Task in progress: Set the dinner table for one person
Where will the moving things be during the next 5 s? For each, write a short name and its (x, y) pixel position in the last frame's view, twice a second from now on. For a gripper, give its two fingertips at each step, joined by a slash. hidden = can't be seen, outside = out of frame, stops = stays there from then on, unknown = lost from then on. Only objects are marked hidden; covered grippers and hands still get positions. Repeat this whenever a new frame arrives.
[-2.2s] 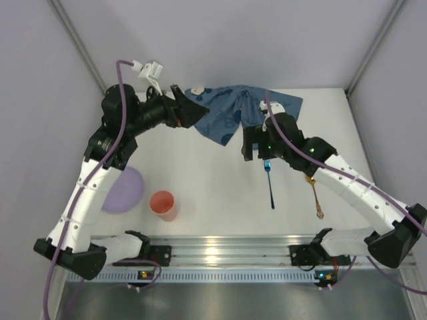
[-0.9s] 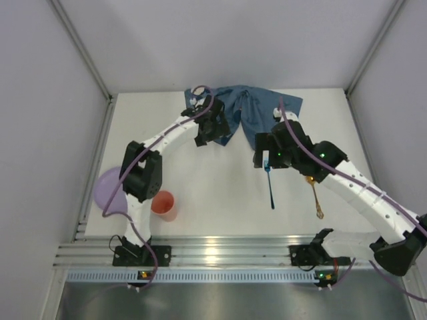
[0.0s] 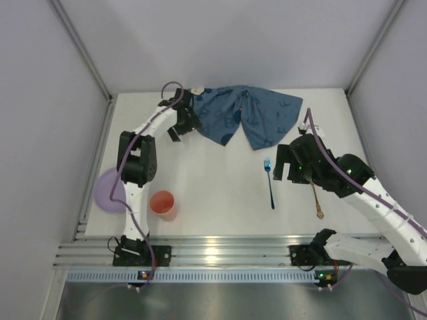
blue lettered placemat: (244, 115) (244, 115) (245, 116) (231, 123) (207, 134) (207, 136) (210, 138) (223, 148) (228, 151) stops
purple plate: (119, 189) (119, 189) (119, 189) (119, 189) (119, 189) (119, 189) (119, 189) (119, 189) (119, 189) (118, 188) (123, 162)
blue metal fork: (270, 183) (270, 183) (270, 183) (273, 185) (278, 187) (278, 187) (278, 188) (282, 190) stops
robot's left gripper: (181, 140)/(198, 131) (198, 137)/(211, 131) (206, 127)/(209, 126) (190, 136)/(190, 136) (141, 152)/(156, 147) (148, 147)/(162, 141) (143, 152)/(156, 147) (141, 157)/(154, 151) (134, 178)/(148, 173) (139, 184)/(147, 183) (139, 177)/(139, 177)
robot's right gripper: (275, 172)/(301, 174) (271, 172)/(297, 172) (267, 171)/(293, 170) (261, 165)/(286, 162) (253, 157)/(278, 155) (232, 148)/(246, 148) (238, 163)/(238, 163) (261, 177)/(261, 177) (249, 138)/(253, 138) (260, 159)/(264, 159) (268, 162)/(272, 162)

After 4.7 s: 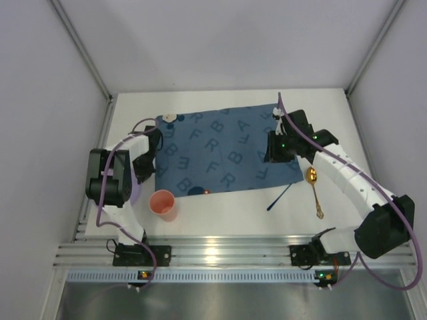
purple plate: (117, 187) (128, 141) (207, 133) (213, 145) stops
salmon pink cup: (163, 205) (163, 205) (163, 205) (163, 205) (163, 205) (163, 205) (163, 205) (167, 204) (183, 174) (232, 111) (254, 111)
robot's left gripper: (141, 184)/(141, 184) (152, 139)/(152, 139) (229, 140)/(229, 141) (233, 151)/(235, 152) (233, 145)/(246, 150) (161, 156)/(179, 155) (133, 171)/(149, 165) (130, 172)/(145, 166) (125, 171)/(141, 165) (130, 175)/(146, 170) (142, 179)/(158, 175)
robot's right gripper: (265, 160)/(269, 160) (268, 162)/(272, 162) (278, 171)/(281, 171) (287, 181)/(290, 181) (281, 174)/(285, 174) (215, 181)/(232, 172) (172, 203)/(186, 191) (168, 201)/(174, 196) (177, 188)/(177, 188) (249, 103)/(249, 103) (264, 109)/(264, 109)

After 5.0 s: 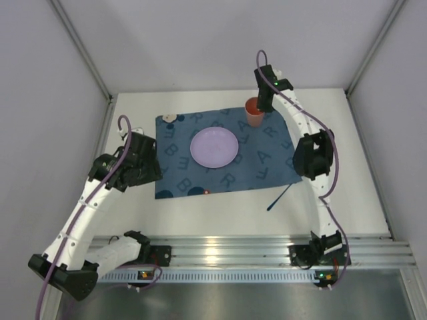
blue metal fork: (285, 191) (285, 191) (285, 191) (285, 191) (287, 191) (288, 191) (281, 204) (215, 172) (179, 154) (183, 161) (183, 161)
robot's left gripper: (143, 179)/(158, 175) (147, 178)/(162, 175) (215, 171)/(232, 175) (267, 192)/(281, 200) (283, 195)/(292, 202) (285, 196)/(285, 196) (275, 217)/(275, 217) (207, 162)/(207, 162) (179, 160)/(180, 160) (178, 163)/(188, 162) (177, 144)/(188, 142)
robot's right gripper: (265, 110)/(265, 110) (262, 111)/(280, 115) (293, 119)/(316, 126) (311, 160)/(336, 171) (316, 172)/(342, 183) (312, 170)/(338, 180) (308, 166)/(333, 175) (301, 165)/(325, 174) (298, 171)/(322, 179) (299, 172)/(323, 180) (304, 181)/(328, 190)

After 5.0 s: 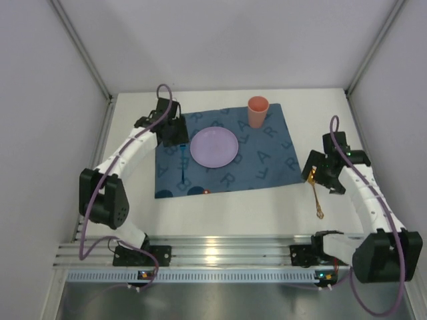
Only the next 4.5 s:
gold spoon: (315, 193) (315, 193) (310, 191) (312, 187) (276, 143) (262, 156) stops
robot's left gripper: (177, 144)/(188, 141) (175, 152)/(185, 149) (171, 153)/(182, 151) (170, 155)/(180, 153) (166, 156)/(177, 154) (155, 159)/(166, 156) (154, 162)/(166, 159) (149, 160)/(168, 154) (157, 161)/(180, 155) (157, 153)/(183, 145)
robot's right gripper: (305, 181)/(329, 191) (301, 187)/(322, 195) (310, 190)/(310, 190) (312, 186)/(312, 186) (279, 136)/(279, 136) (262, 153)/(262, 153) (260, 152)/(271, 150) (255, 137)/(277, 133) (263, 160)/(284, 157) (283, 159)/(307, 158)

